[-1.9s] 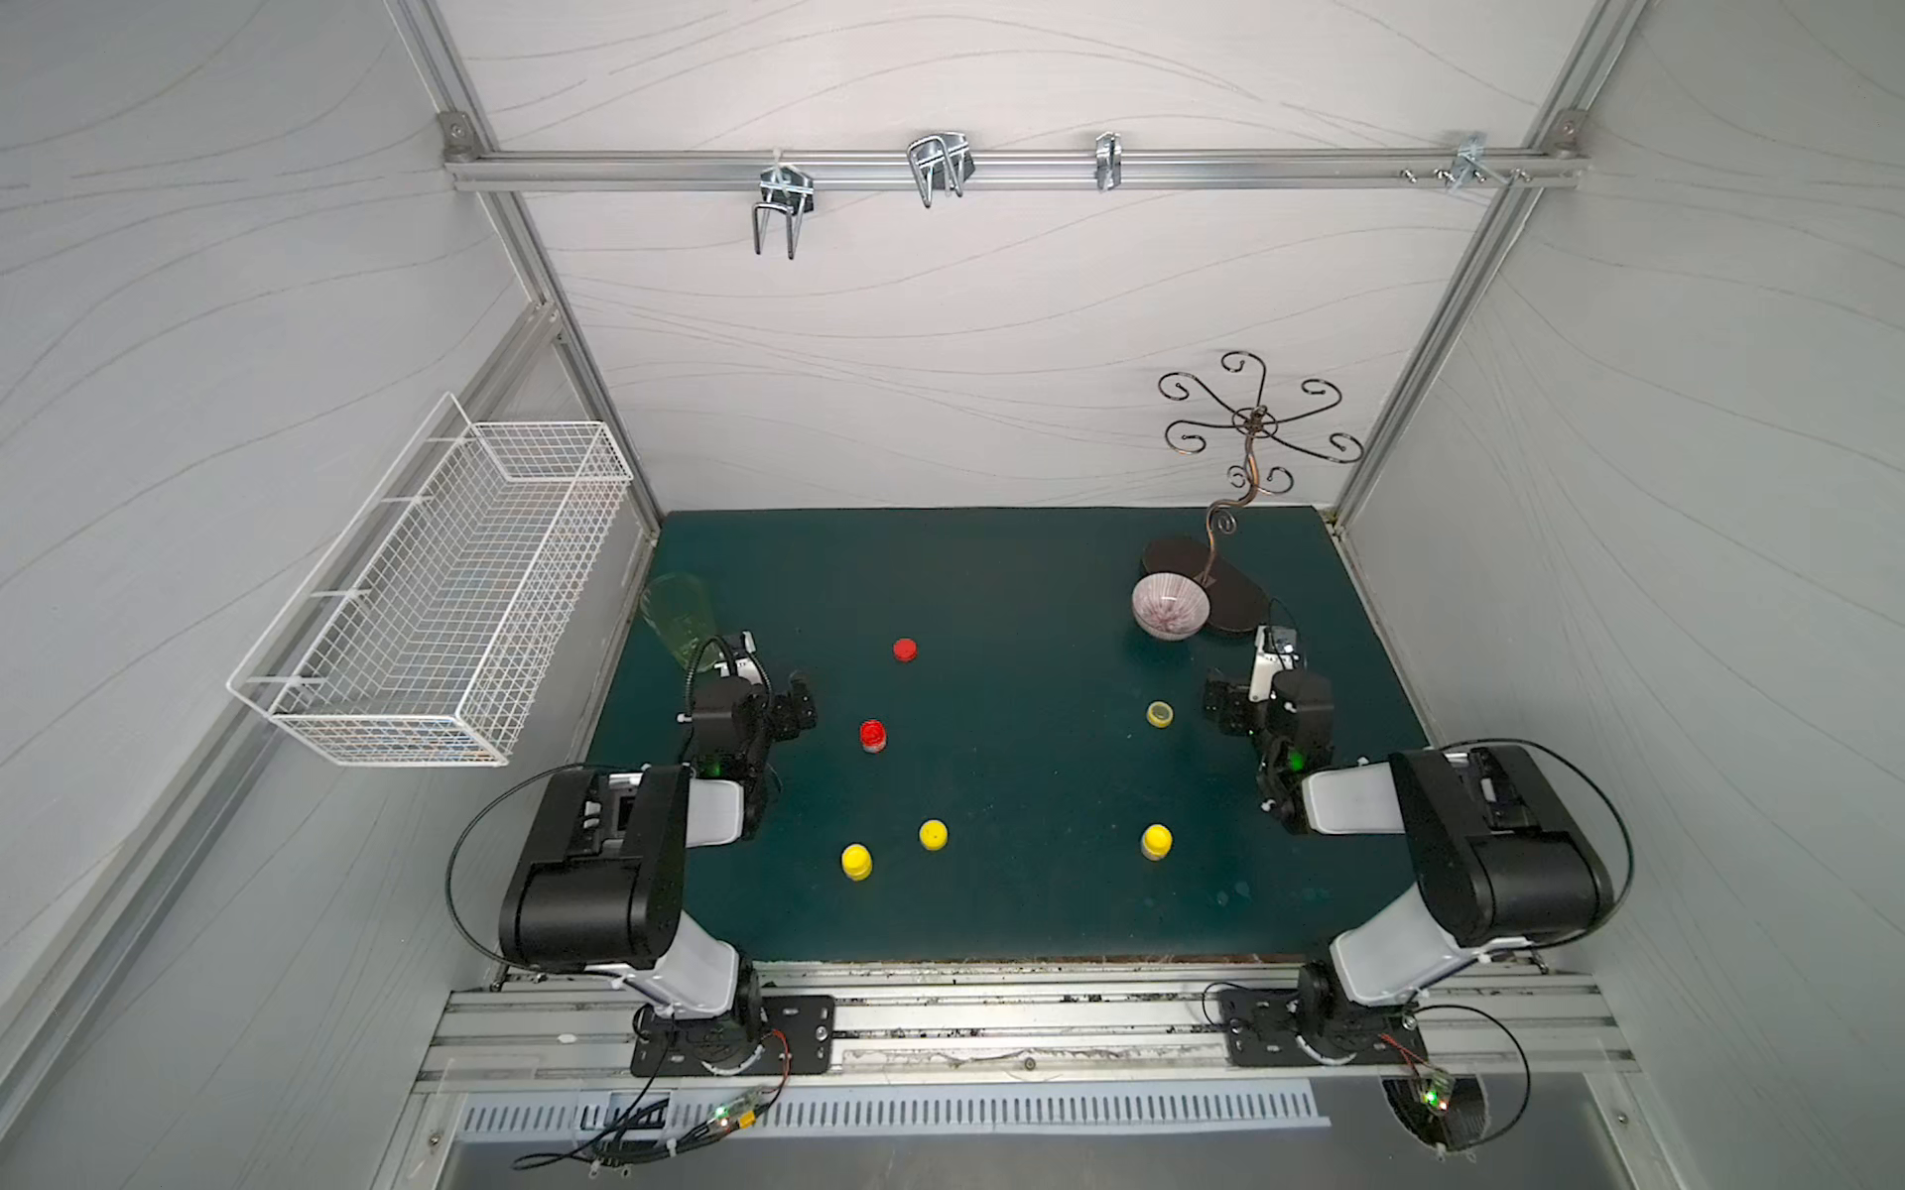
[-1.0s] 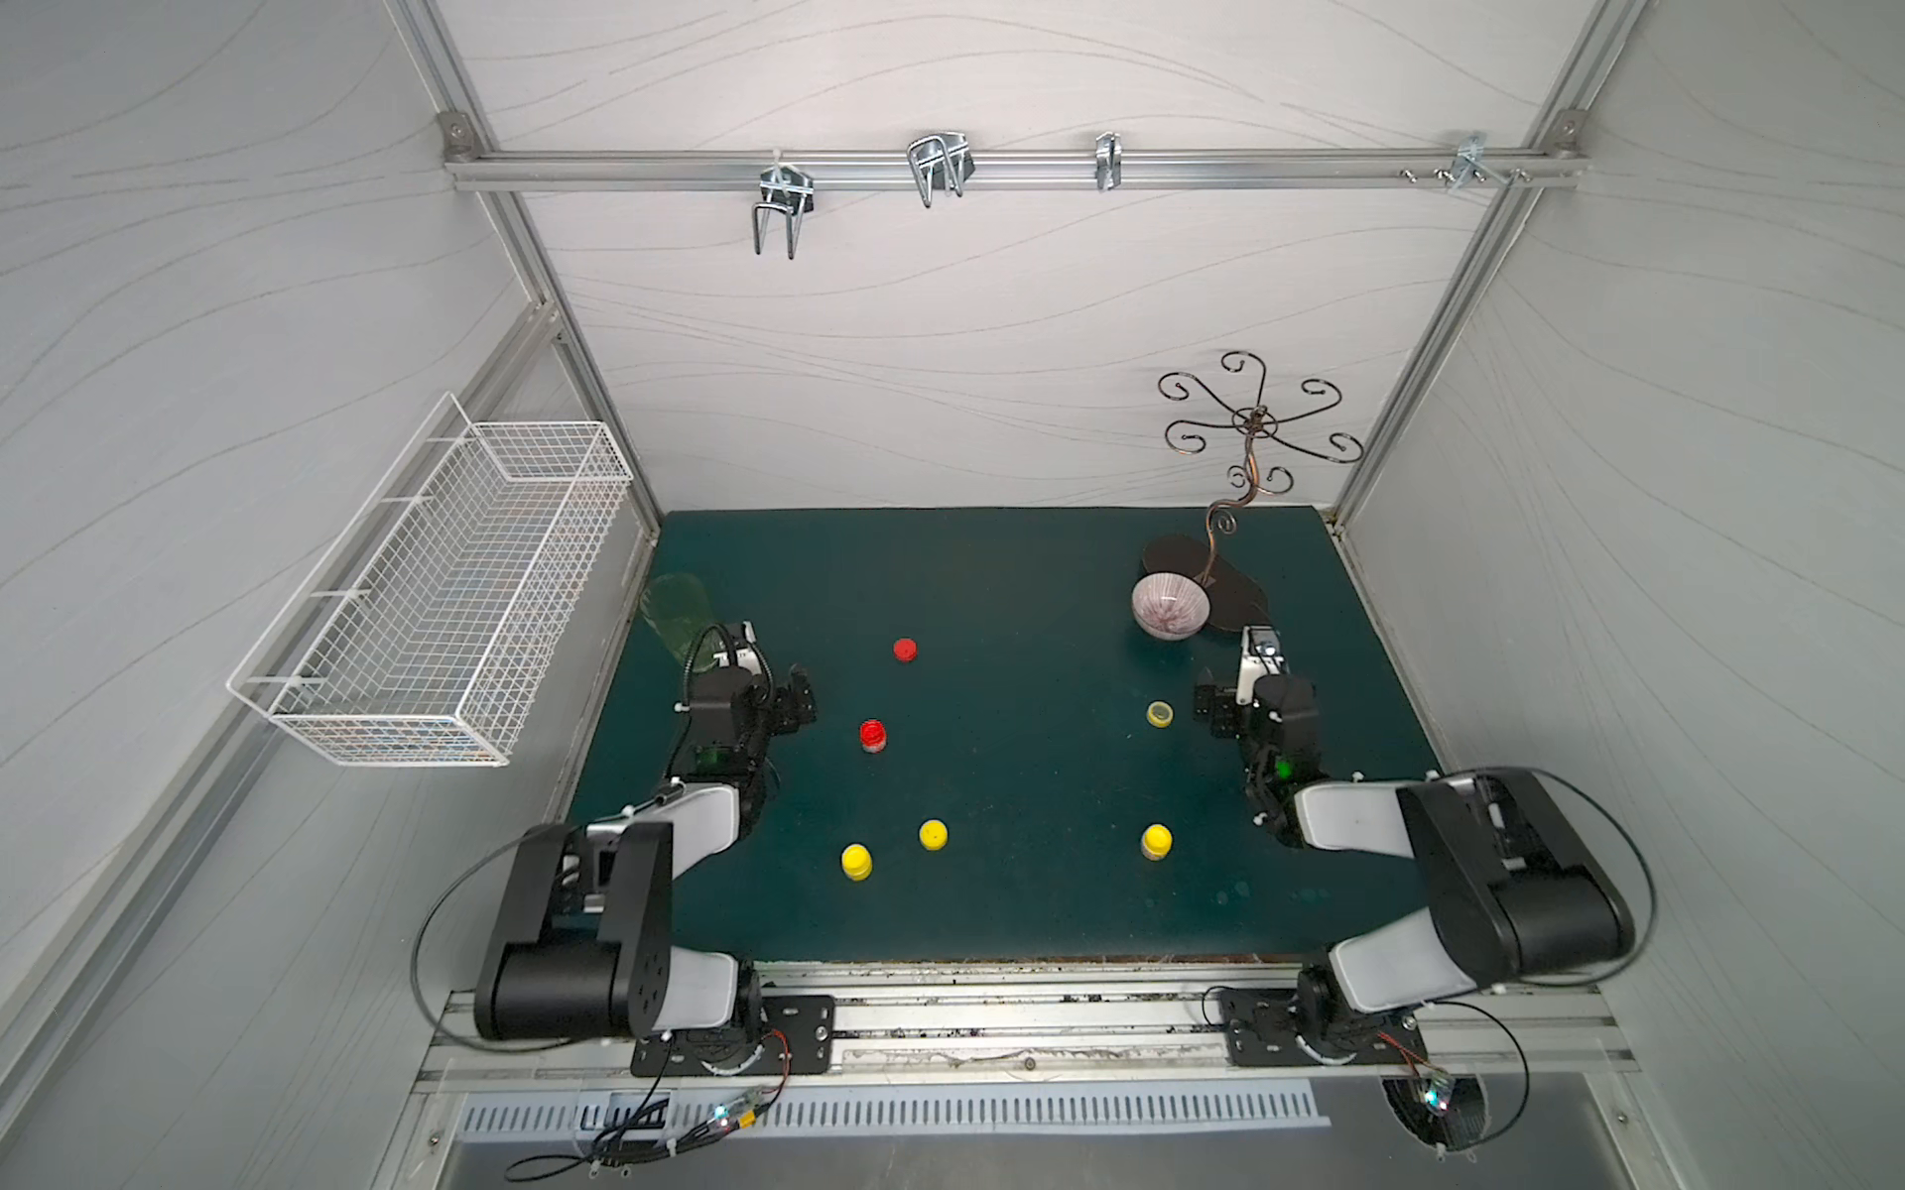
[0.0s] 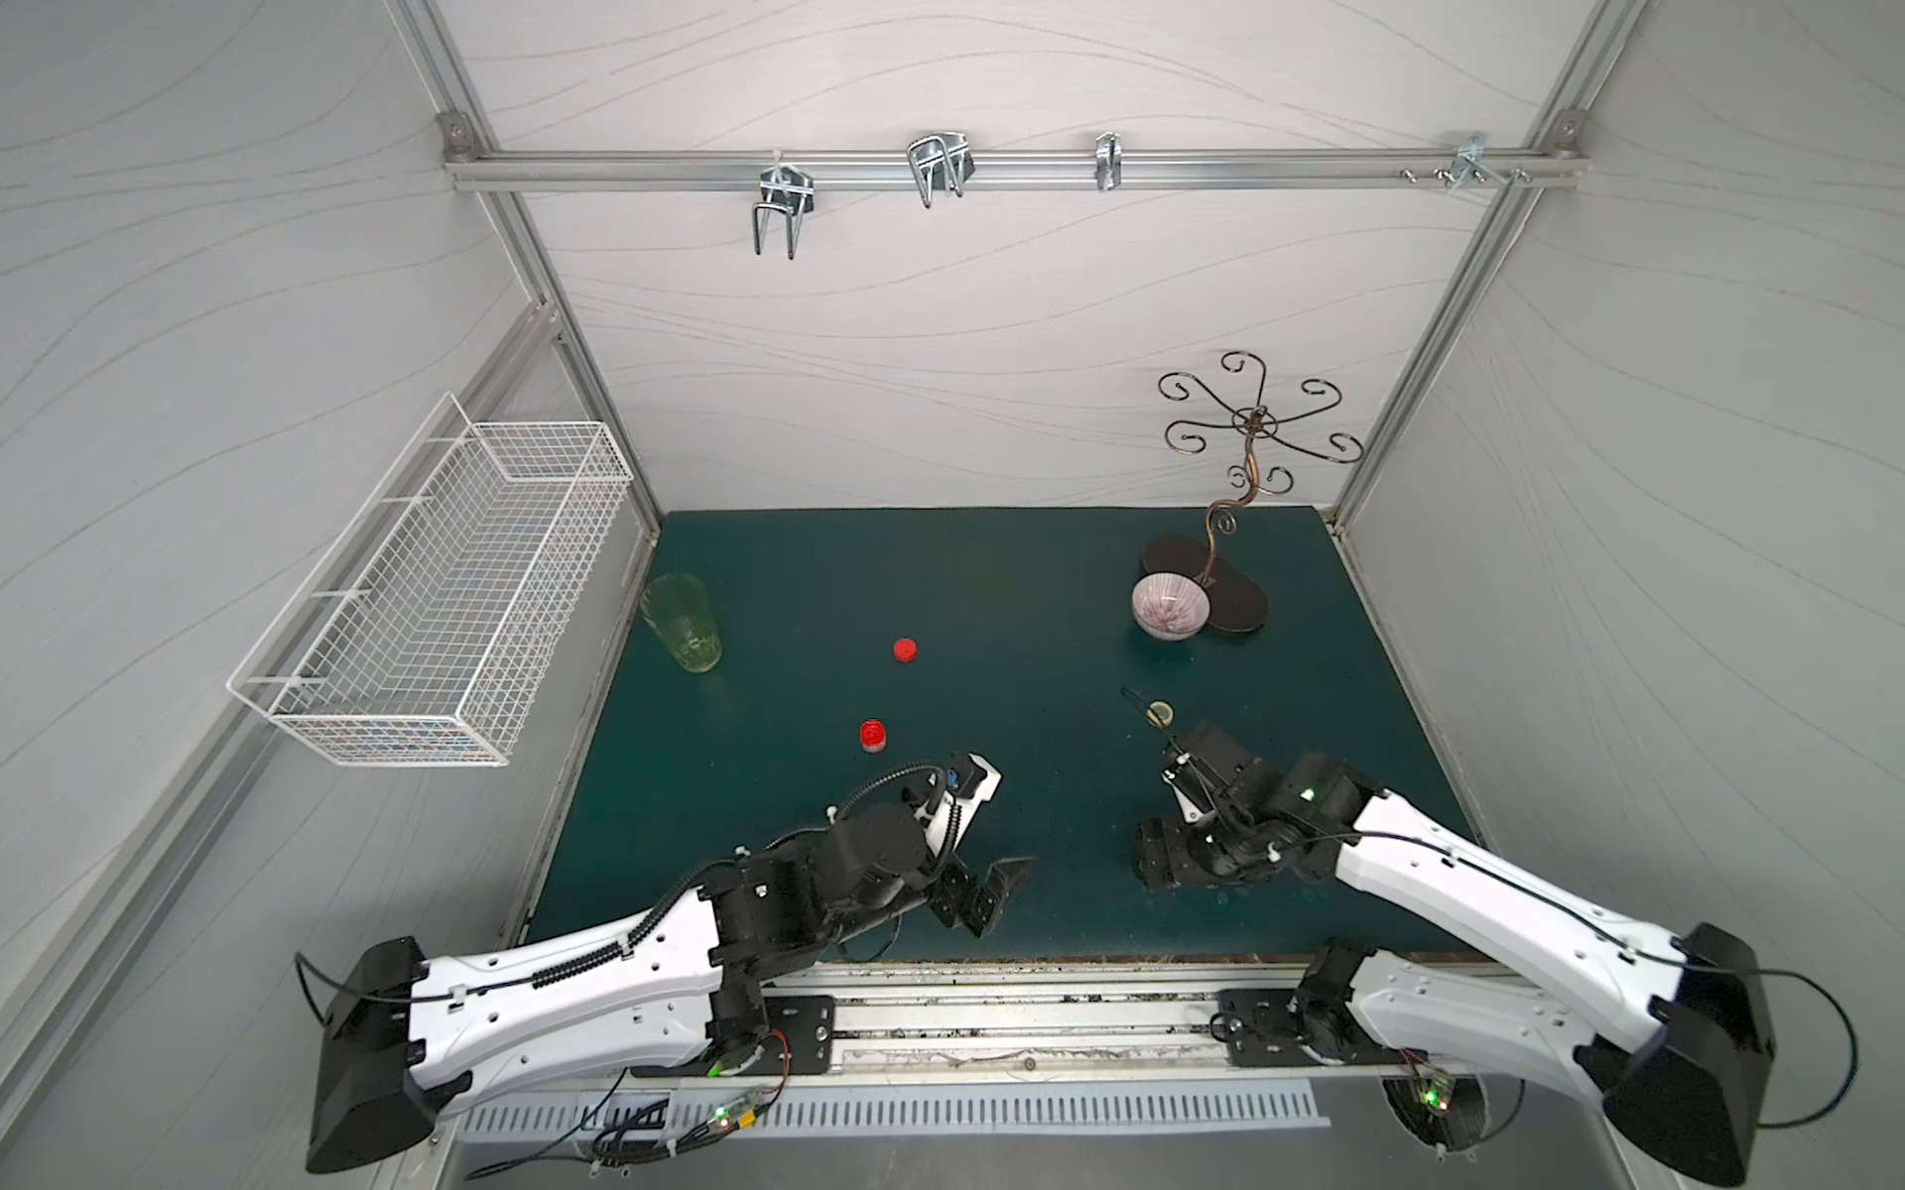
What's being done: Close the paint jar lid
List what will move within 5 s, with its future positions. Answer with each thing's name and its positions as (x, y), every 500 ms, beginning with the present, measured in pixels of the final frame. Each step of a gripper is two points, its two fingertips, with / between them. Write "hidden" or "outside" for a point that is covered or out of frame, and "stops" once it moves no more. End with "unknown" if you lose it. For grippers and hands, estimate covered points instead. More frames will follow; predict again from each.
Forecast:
yellow paint jar: hidden hidden (1155, 842) hidden hidden (1146, 735) (1090, 705) (1051, 741) (1043, 759) stops
left gripper: (1033, 860)/(1009, 863) (1035, 870)/(1017, 871) (1031, 877)/(1013, 877) (1027, 875)/(1009, 878) (1017, 810)/(999, 813) (1027, 768)/(1018, 765) (1048, 782)/(1042, 773) (1051, 785)/(1048, 773) (1051, 799)/(1048, 787) (1051, 789)/(1042, 777) (1051, 783)/(1039, 771)
right gripper: (1137, 848)/(1146, 875) (1137, 832)/(1151, 867) (1140, 833)/(1157, 858) (1140, 838)/(1161, 854) (1145, 826)/(1163, 841) (1140, 723)/(1155, 744) (1087, 690)/(1099, 714) (1045, 726)/(1057, 747) (1037, 744)/(1049, 765) stops

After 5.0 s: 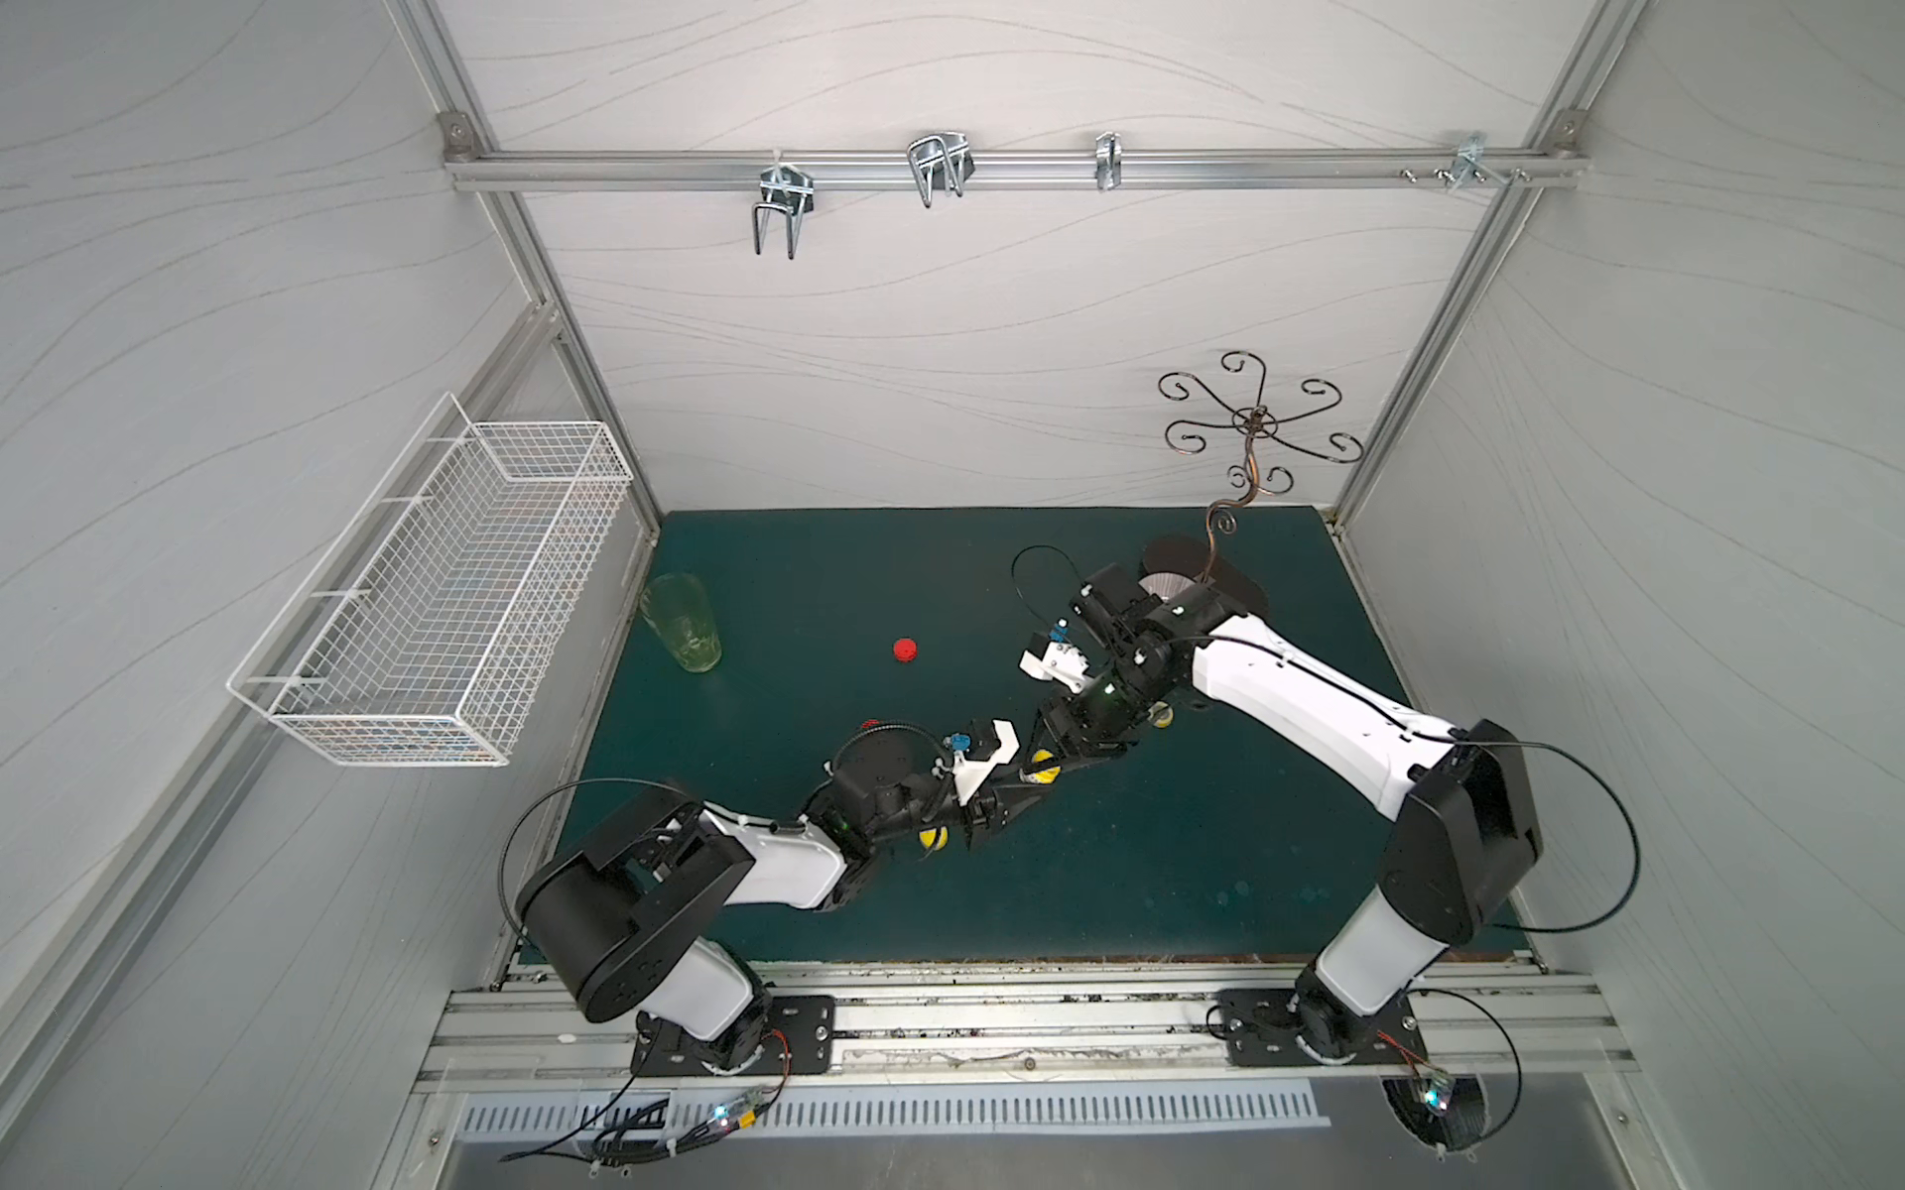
yellow jar lid: (1158, 714) (1158, 714) (1159, 714) (1165, 716) (1165, 708) (1140, 711) (1068, 746) (1048, 761) (1043, 764) stops
right gripper: (1030, 747)/(1057, 768) (1116, 687)/(1149, 708) (1139, 716)/(1173, 722) (1151, 712)/(1178, 718) (1153, 702)/(1177, 709) (1128, 704)/(1151, 713) (1056, 735)/(1075, 746) (1036, 749)/(1054, 761) (1032, 753)/(1050, 765) stops

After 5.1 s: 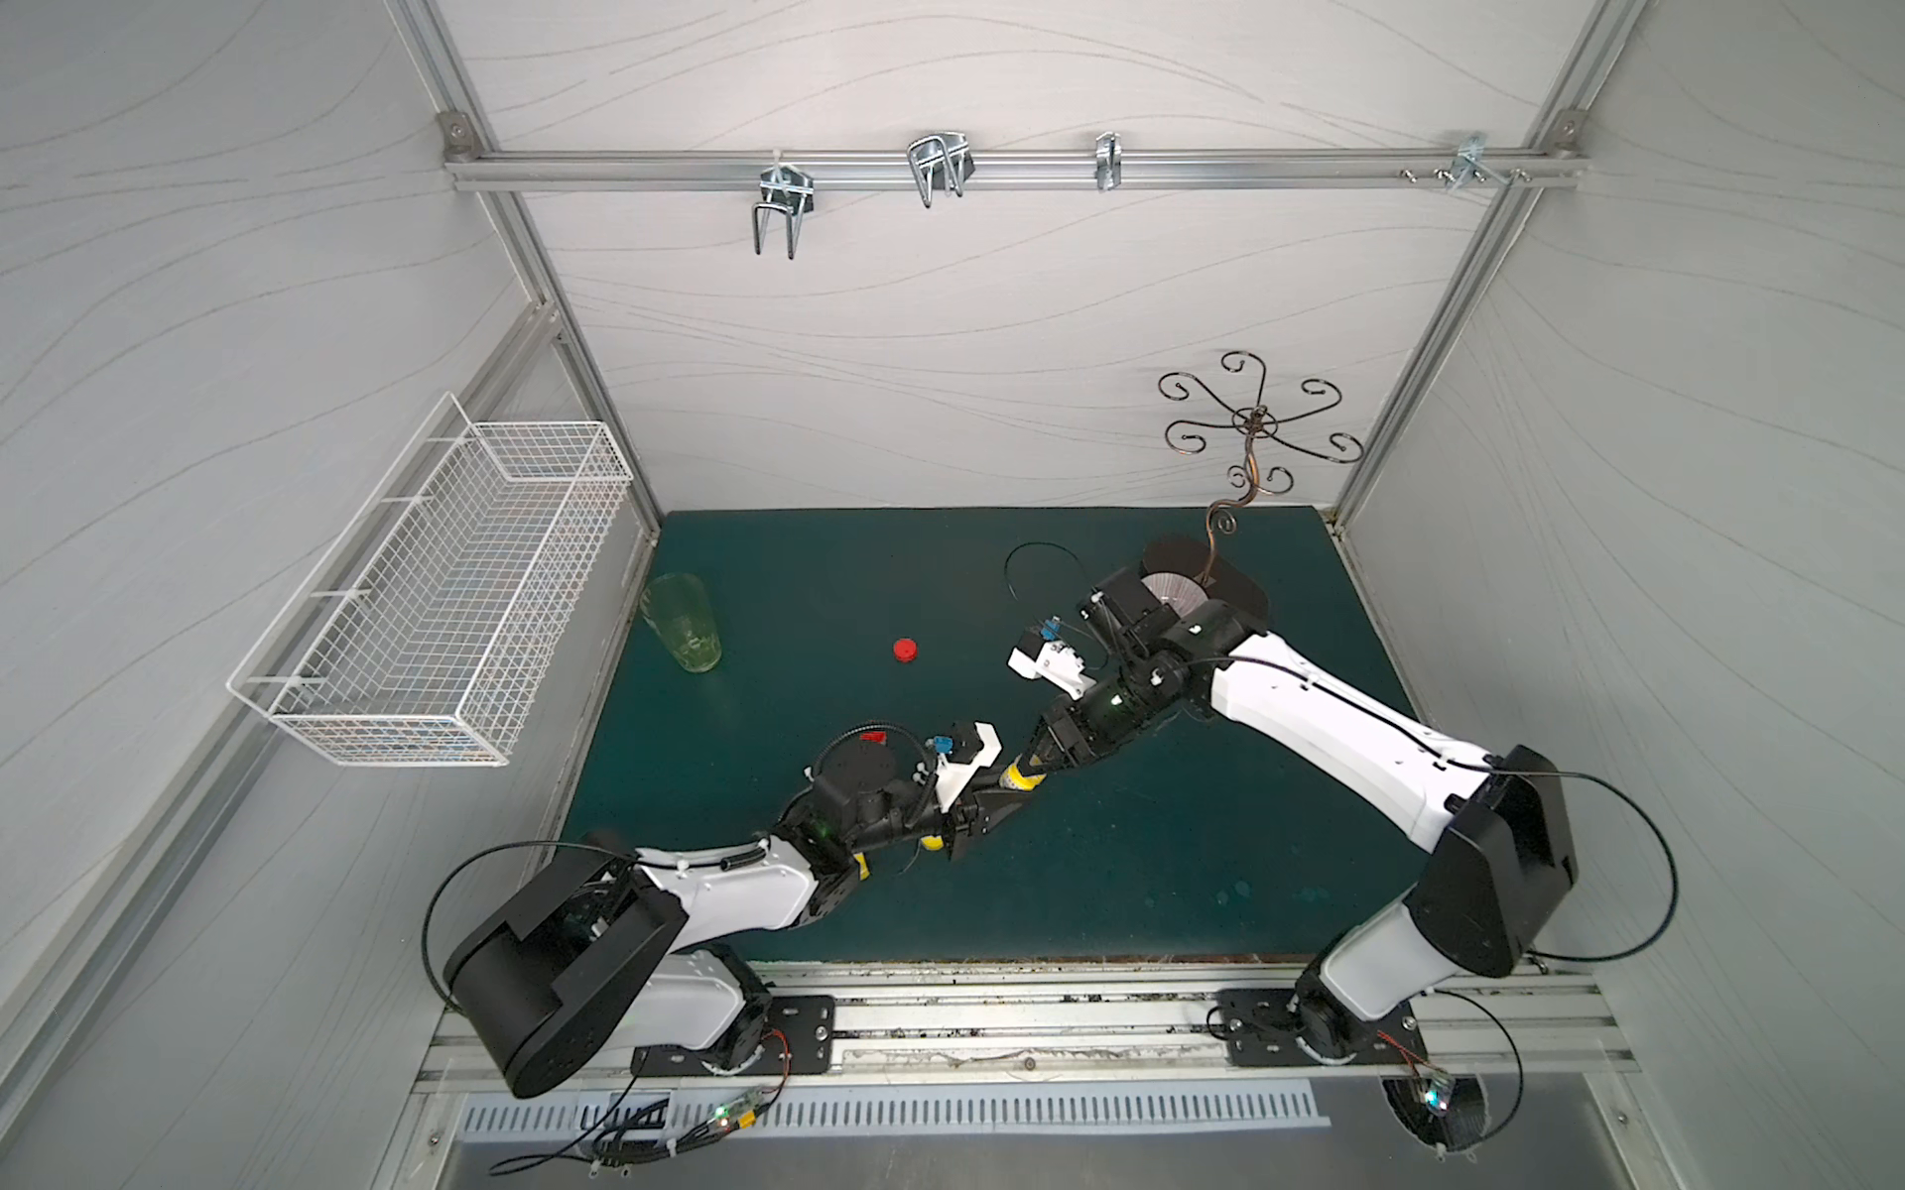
yellow paint jar: (1021, 776) (1015, 788) (1008, 795) (1002, 796) (993, 775) (982, 751) (985, 732) (990, 711) (1008, 671) stops
yellow jar lid: (1030, 773) (1024, 785) (1017, 790) (1011, 790) (1005, 769) (991, 745) (992, 723) (995, 702) (1014, 662) stops
left gripper: (1027, 797)/(1012, 785) (1021, 809)/(1006, 797) (1016, 814)/(1001, 802) (1010, 813)/(994, 800) (999, 790)/(982, 772) (989, 766)/(973, 748) (995, 747)/(974, 731) (1002, 726)/(981, 714) (1023, 686)/(1002, 677) stops
right gripper: (1021, 765)/(1039, 776) (1015, 776)/(1033, 791) (1010, 783)/(1026, 798) (1005, 784)/(1019, 799) (999, 760)/(1011, 777) (985, 734)/(1000, 750) (998, 713)/(1006, 744) (1018, 691)/(1016, 731) (1020, 653)/(1027, 677) stops

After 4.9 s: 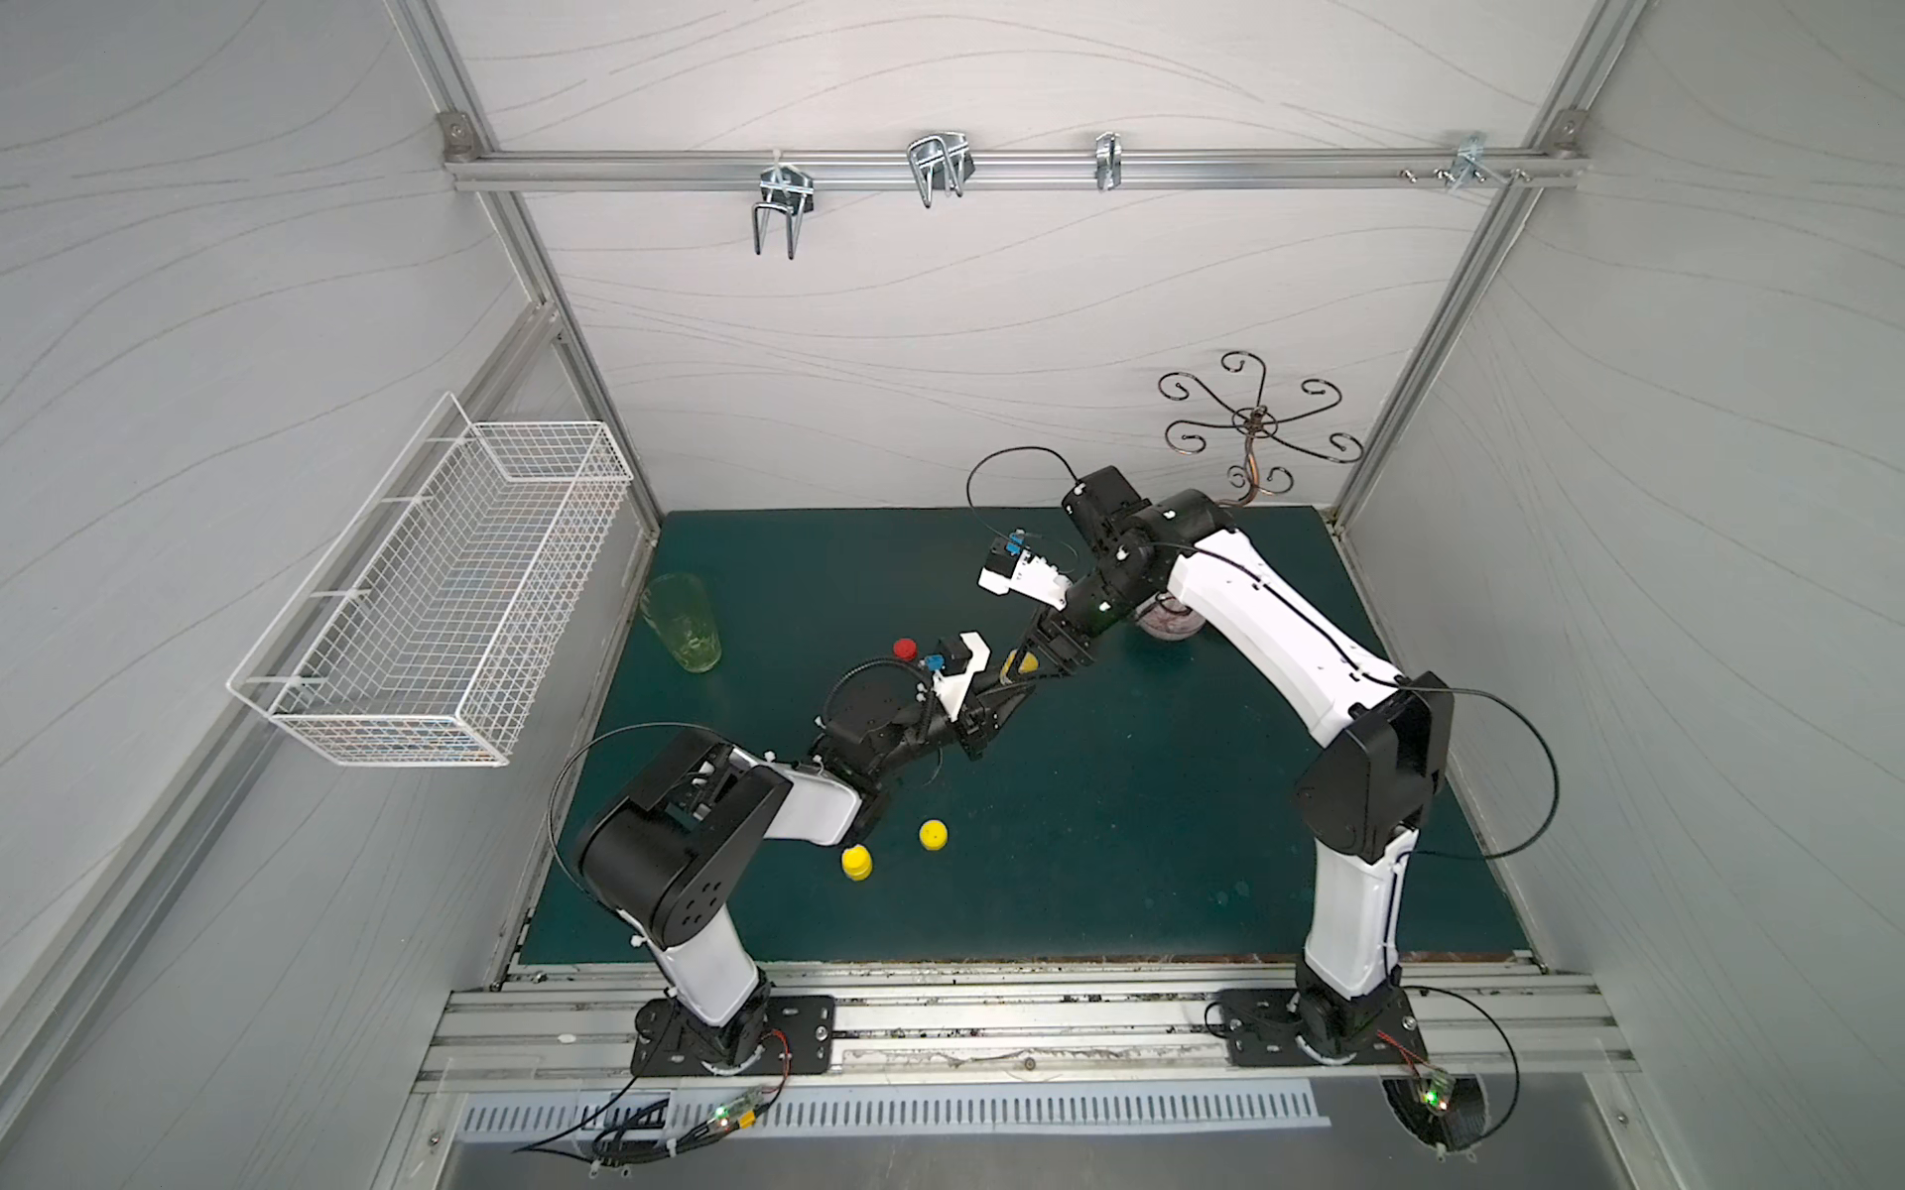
right gripper: (1015, 654)/(1033, 678) (1012, 657)/(1030, 675) (1012, 653)/(1032, 664) (1007, 631)/(1042, 647) (1031, 637)/(1047, 659) (1034, 649)/(1044, 673) (1022, 659)/(1039, 683) (1021, 661)/(1038, 683) (1021, 663)/(1037, 682) (1021, 663)/(1036, 681) (1018, 622)/(1039, 637)

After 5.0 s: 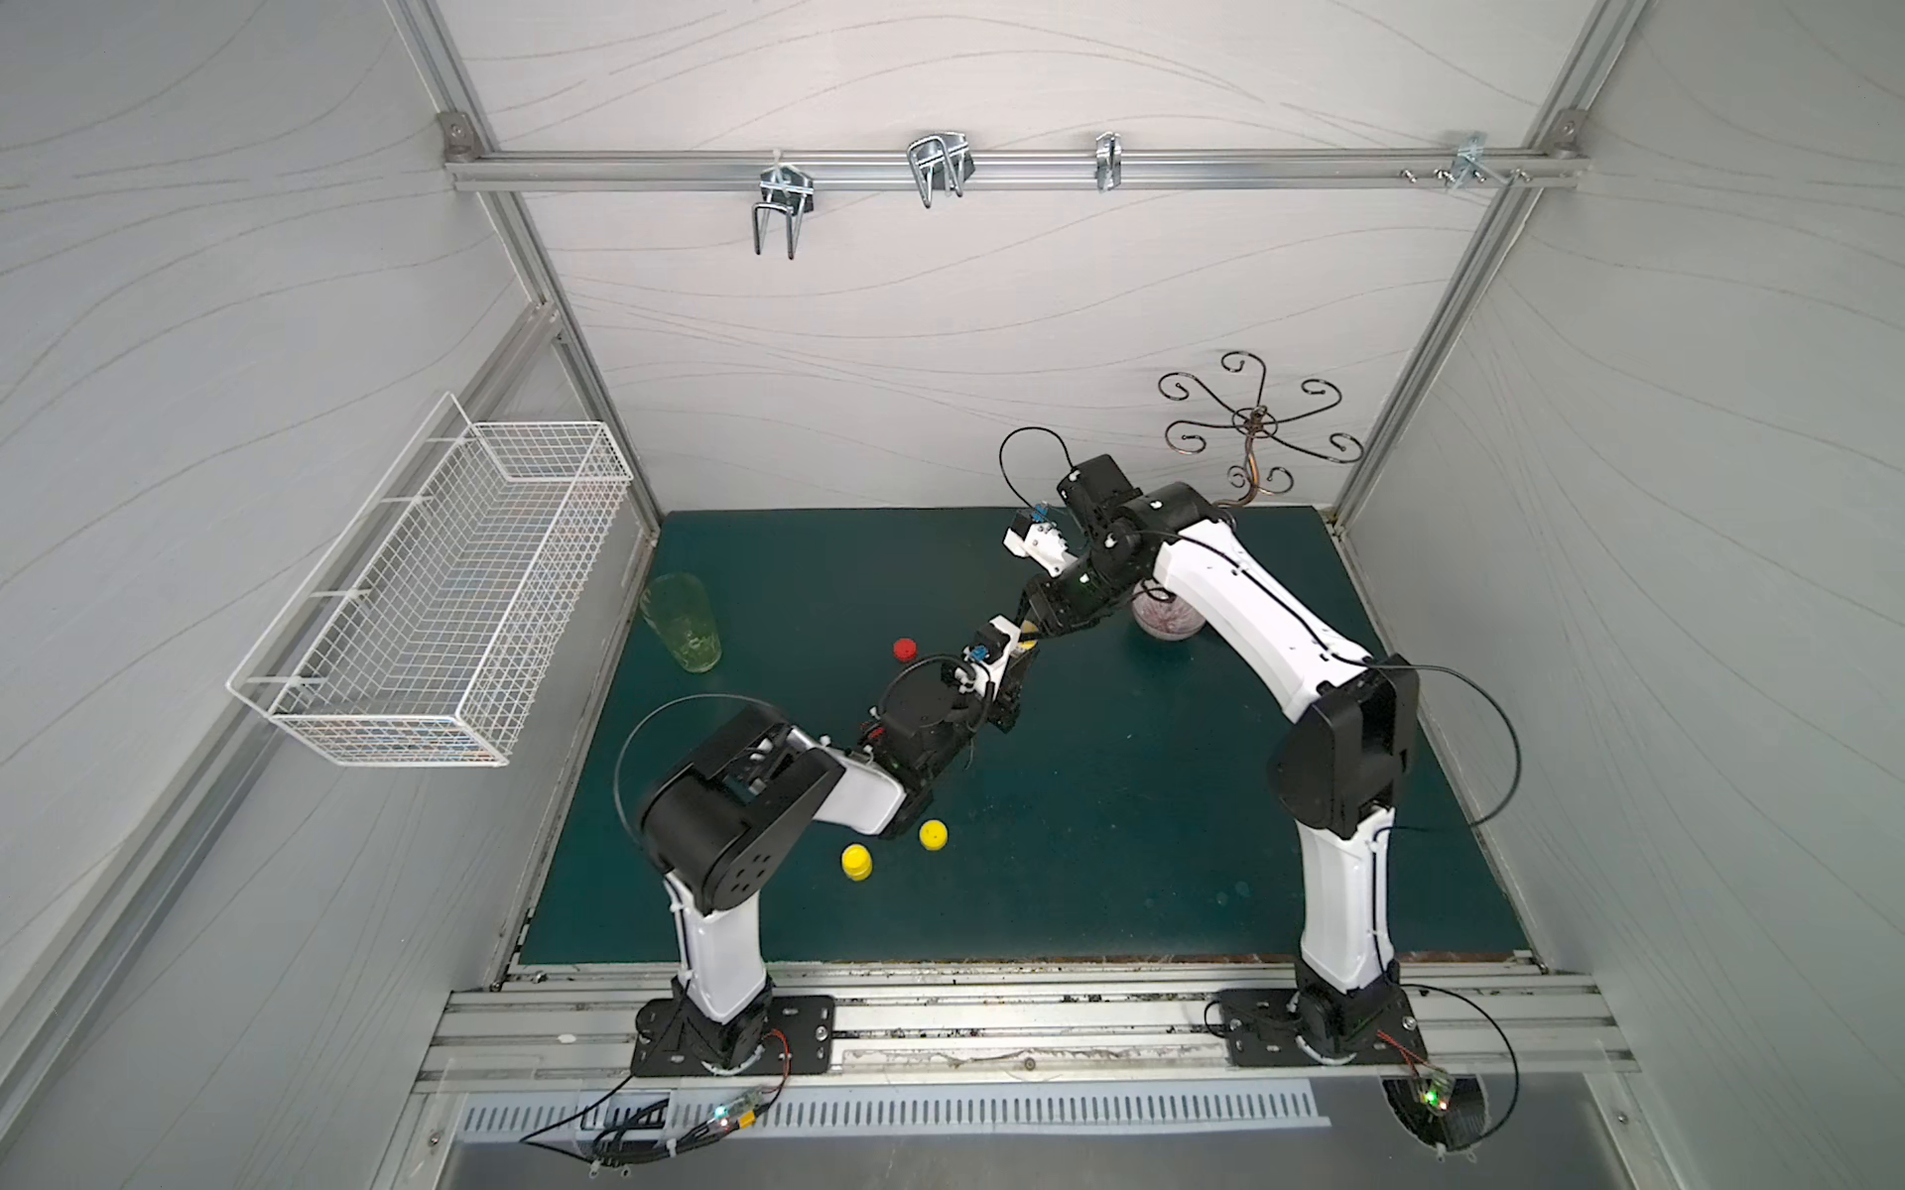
yellow paint jar: (1024, 640) (1033, 640) (1024, 656) (1020, 663) (1026, 656) (1010, 647) (1013, 653) (1017, 657) (1066, 667) (1106, 679) (1113, 679)
yellow jar lid: (1030, 634) (1039, 634) (1031, 650) (1027, 660) hidden (1009, 640) (1019, 647) (1023, 651) (1067, 659) hidden (1113, 669)
left gripper: (1033, 654)/(1012, 640) (1039, 654)/(1018, 640) (1035, 673)/(1014, 662) (1033, 681)/(1012, 671) (1033, 674)/(1012, 660) (1021, 663)/(998, 653) (1027, 668)/(1004, 659) (1032, 672)/(1008, 663) (1009, 675)/(990, 675) (975, 694)/(952, 697) (958, 706)/(934, 707)
right gripper: (1018, 622)/(1039, 637) (1015, 619)/(1051, 634) (1015, 643)/(1040, 663) (1019, 654)/(1034, 679) (1028, 647)/(1035, 673) (1037, 622)/(1048, 637) (1013, 632)/(1036, 649) (1008, 646)/(1033, 662) (1054, 660)/(1078, 668) (1092, 675)/(1120, 679) (1091, 671)/(1133, 677)

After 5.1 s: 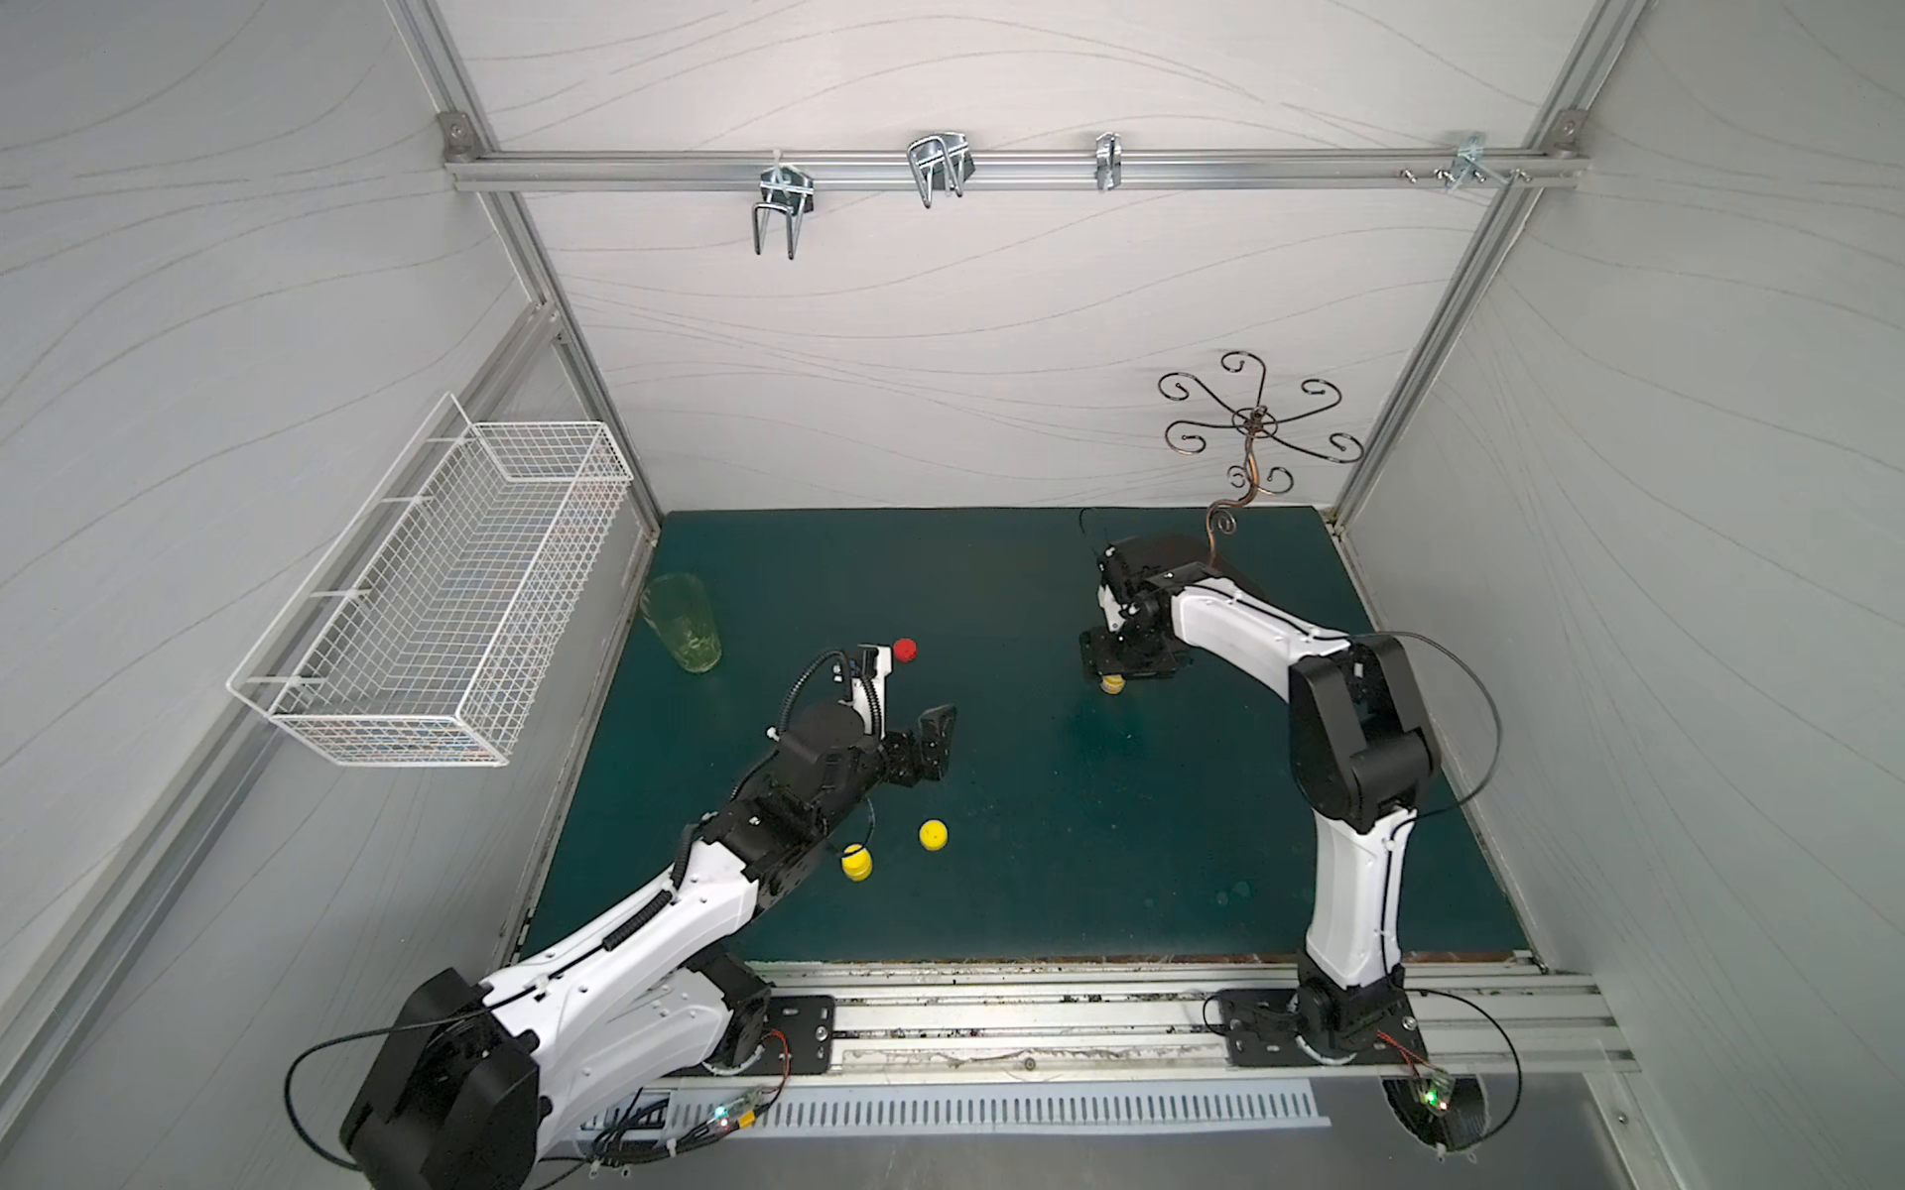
yellow paint jar: (857, 863) (857, 863) (857, 863) (857, 863) (857, 863) (857, 862) (861, 855) (894, 832) (1004, 716) (1048, 674) (1048, 656)
left gripper: (956, 708)/(932, 708) (890, 681)/(863, 690) (867, 698)/(840, 697) (857, 706)/(830, 703) (857, 708)/(830, 705) (857, 708)/(830, 705) (853, 707)/(826, 705) (846, 702)/(819, 705) (904, 669)/(880, 672) (970, 673)/(951, 674) (1004, 714)/(989, 711)
right gripper: (1089, 669)/(1134, 675) (1048, 741)/(1069, 765) (946, 845)/(982, 869) (869, 872)/(904, 892) (845, 872)/(877, 884) (845, 871)/(871, 862) (852, 864)/(876, 852) (885, 841)/(909, 829) (995, 728)/(1019, 713) (1040, 681)/(1062, 667) (1042, 662)/(1060, 644)

